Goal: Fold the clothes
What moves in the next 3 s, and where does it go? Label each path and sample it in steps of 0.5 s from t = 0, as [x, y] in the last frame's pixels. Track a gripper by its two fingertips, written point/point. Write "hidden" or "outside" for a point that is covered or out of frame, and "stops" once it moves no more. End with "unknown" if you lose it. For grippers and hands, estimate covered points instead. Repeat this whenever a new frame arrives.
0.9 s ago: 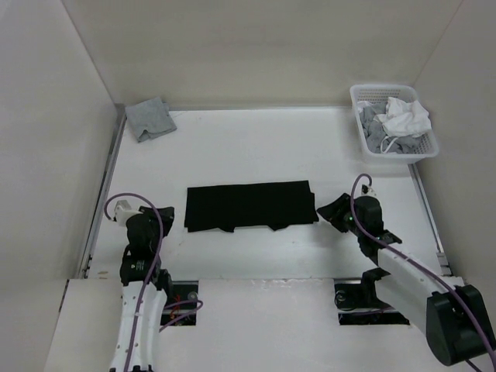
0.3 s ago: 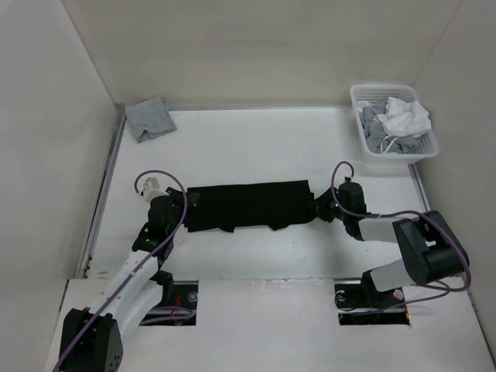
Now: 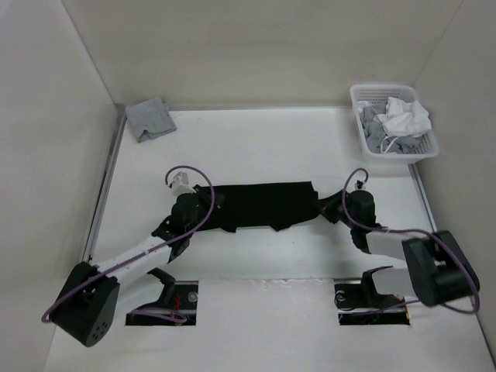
black garment: [257, 205] [279, 202] [269, 205] [264, 203] stops
robot's left gripper: [220, 197]/[223, 195] [238, 188]/[242, 186] [207, 181]/[211, 177] [203, 185]/[208, 180] [200, 189]/[208, 183] [197, 199]/[206, 192] [196, 192]/[206, 185]
robot's right gripper: [311, 202]/[311, 202] [313, 171]/[313, 171] [240, 192]/[245, 191] [264, 183]/[264, 183] [323, 188]/[332, 192] stops

